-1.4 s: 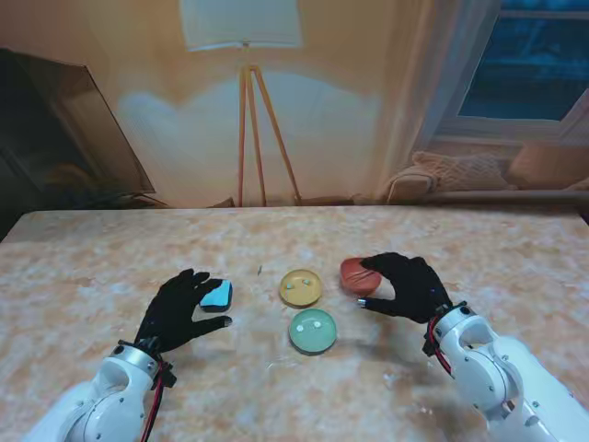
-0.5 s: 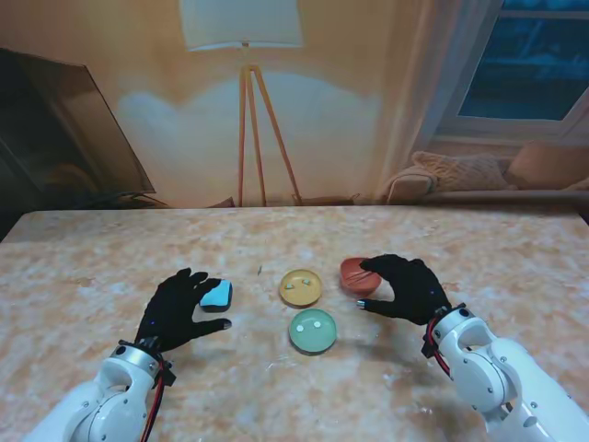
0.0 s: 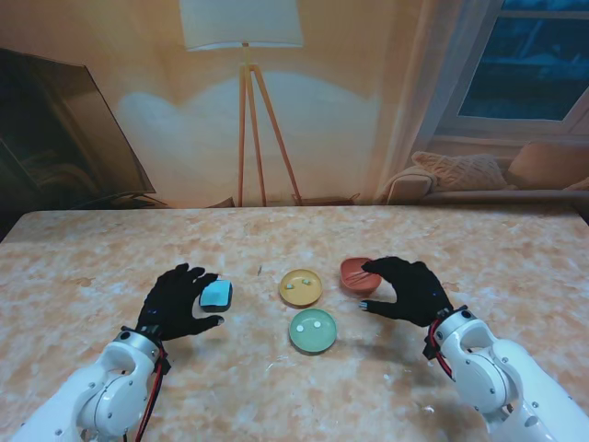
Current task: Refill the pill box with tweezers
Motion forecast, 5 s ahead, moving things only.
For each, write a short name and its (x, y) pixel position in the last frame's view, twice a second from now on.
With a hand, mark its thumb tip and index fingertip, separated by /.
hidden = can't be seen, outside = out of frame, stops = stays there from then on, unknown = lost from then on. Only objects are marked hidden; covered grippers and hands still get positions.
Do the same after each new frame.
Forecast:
pill box with light blue lid: (216, 296) (216, 296) (216, 296) (215, 294) (217, 294) (219, 294) (226, 296) (238, 301) (250, 307) (252, 315) (251, 319)
left black-gloved robot hand: (222, 320)/(217, 276) (220, 317)/(216, 274) (219, 314)/(215, 273) (217, 312)/(215, 272) (220, 313)/(215, 274) (223, 315)/(217, 275) (229, 318)/(224, 277) (241, 325)/(237, 282) (253, 331)/(249, 288) (255, 338)/(250, 297) (252, 341)/(253, 299)
right black-gloved robot hand: (361, 305)/(363, 267) (363, 304)/(365, 267) (365, 303)/(368, 266) (367, 300)/(370, 265) (367, 298)/(370, 263) (368, 296)/(371, 263) (369, 297)/(373, 263) (371, 298)/(375, 263) stops

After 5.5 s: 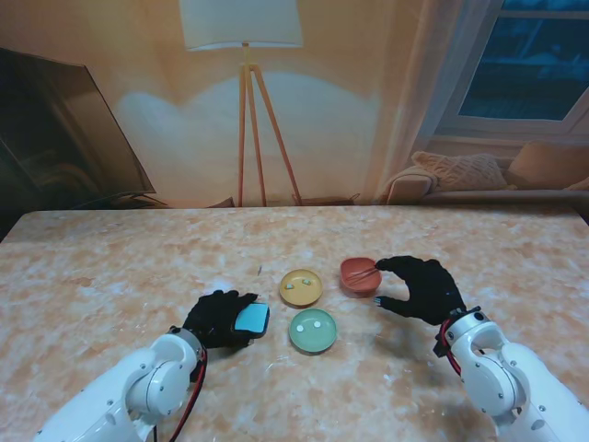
left black-gloved robot hand: (251, 342)/(257, 296) (244, 341)/(248, 292) (243, 340)/(246, 297) (243, 340)/(247, 301) (245, 342)/(247, 303) stops
right black-gloved robot hand: (375, 300)/(375, 265) (374, 301)/(375, 266) (372, 302)/(373, 268) (364, 299)/(367, 274) (333, 291)/(340, 288) (296, 301)/(302, 303) (276, 310)/(282, 316) (269, 314)/(274, 321) (265, 312)/(271, 320) stops

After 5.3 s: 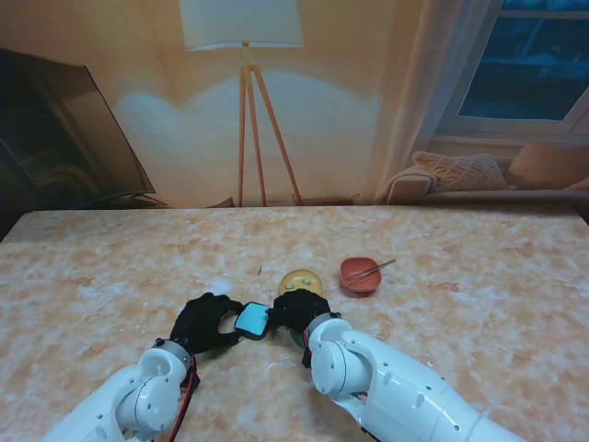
left black-gloved robot hand: (242, 338)/(243, 307) (241, 338)/(242, 306) (241, 338)/(242, 306) (240, 337)/(241, 306) (238, 337)/(239, 306) (235, 338)/(234, 304) (227, 329)/(221, 291) (219, 314)/(210, 273) (223, 308)/(216, 264) (227, 305)/(219, 264) (230, 304)/(220, 264)
right black-gloved robot hand: (267, 312)/(272, 320) (262, 312)/(267, 321) (257, 310)/(263, 319) (254, 303)/(260, 311) (242, 295)/(248, 303) (238, 293)/(244, 300) (244, 287)/(251, 287) (281, 273)/(287, 258) (337, 264)/(340, 238) (357, 271)/(360, 249) (365, 275)/(368, 256)

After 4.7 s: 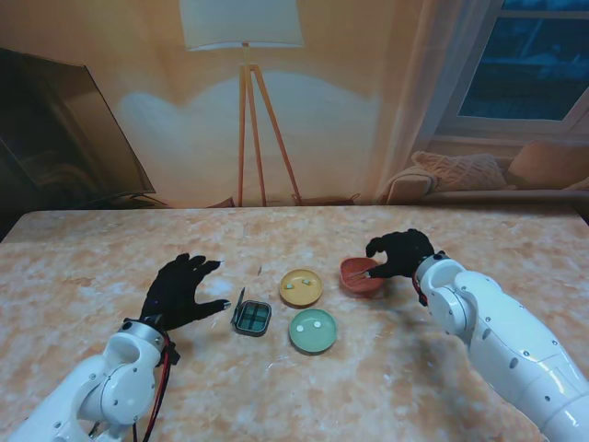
metal tweezers: (371, 271) (371, 271) (371, 271) (370, 271) (371, 271) (374, 269) (378, 266) (379, 273) (360, 296) (340, 320) (331, 317)
left black-gloved robot hand: (229, 304)/(220, 263) (230, 304)/(220, 265) (231, 302)/(222, 265) (231, 301)/(222, 266) (230, 301)/(220, 267) (228, 302)/(218, 269) (226, 303)/(215, 270) (225, 305)/(214, 274) (227, 308)/(217, 275) (225, 311)/(214, 280) (224, 312)/(214, 282)
right black-gloved robot hand: (365, 274)/(369, 254) (364, 275)/(367, 258) (367, 278)/(364, 265) (367, 276)/(365, 267) (369, 274)/(369, 266) (374, 272)/(374, 264) (380, 269)/(381, 261) (380, 274)/(380, 266) (361, 299)/(361, 290) (341, 321)/(339, 312) (333, 320)/(330, 310)

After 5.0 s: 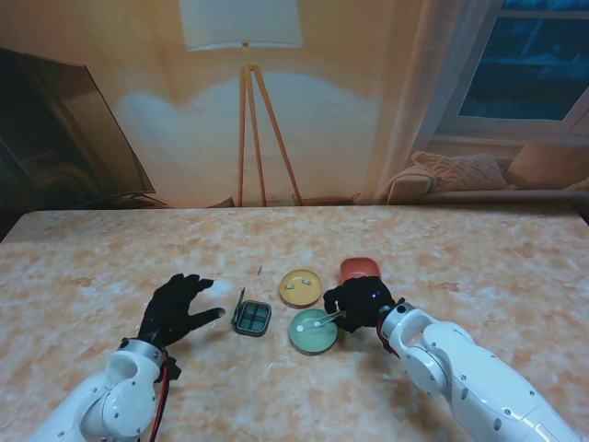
metal tweezers: (331, 317) (322, 320) (319, 320) (319, 319) (319, 317) (319, 317) (319, 317) (317, 312) (301, 309) (282, 310) (280, 309)
round white pill: (300, 328) (300, 328) (298, 328) (300, 330) (300, 328) (300, 328) (299, 326) (297, 322) (280, 320) (260, 321) (259, 320)
left black-gloved robot hand: (224, 312)/(214, 282) (222, 314)/(211, 284) (221, 314)/(210, 285) (221, 315)/(210, 285) (220, 316)/(209, 286) (220, 316)/(209, 286) (220, 316)/(209, 286) (219, 316)/(208, 286) (219, 316)/(208, 286) (216, 318)/(205, 288) (214, 319)/(203, 289)
right black-gloved robot hand: (333, 320)/(330, 310) (329, 321)/(324, 312) (326, 321)/(320, 312) (324, 320)/(318, 311) (324, 319)/(318, 310) (324, 319)/(318, 310) (323, 318)/(319, 309) (322, 314)/(318, 305) (306, 312)/(301, 303) (285, 314)/(283, 305) (283, 313)/(281, 304)

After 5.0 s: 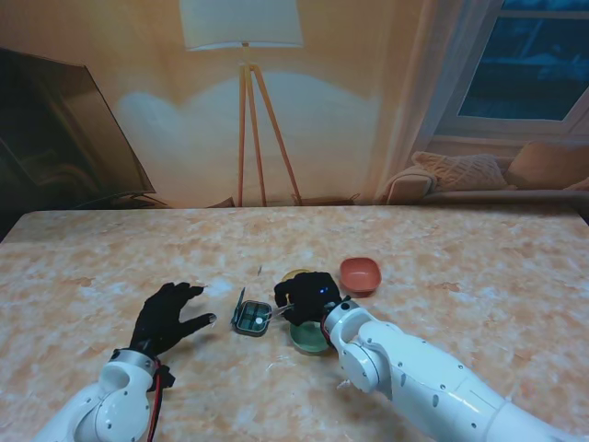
metal tweezers: (280, 309) (280, 308) (308, 302) (331, 311) (336, 315) (338, 313) (337, 312) (337, 311) (332, 306) (300, 301) (285, 306)
round white pill: (318, 324) (318, 324) (318, 324) (318, 324) (318, 324) (318, 324) (318, 323) (318, 322) (313, 317) (279, 311) (264, 315)
right black-gloved robot hand: (283, 313)/(281, 304) (287, 310)/(282, 299) (313, 305)/(308, 295) (336, 312)/(332, 302) (341, 316)/(337, 307) (342, 315)/(339, 306) (341, 314)/(337, 305) (341, 313)/(337, 305) (335, 308)/(332, 299) (302, 304)/(300, 294) (288, 309)/(286, 299)

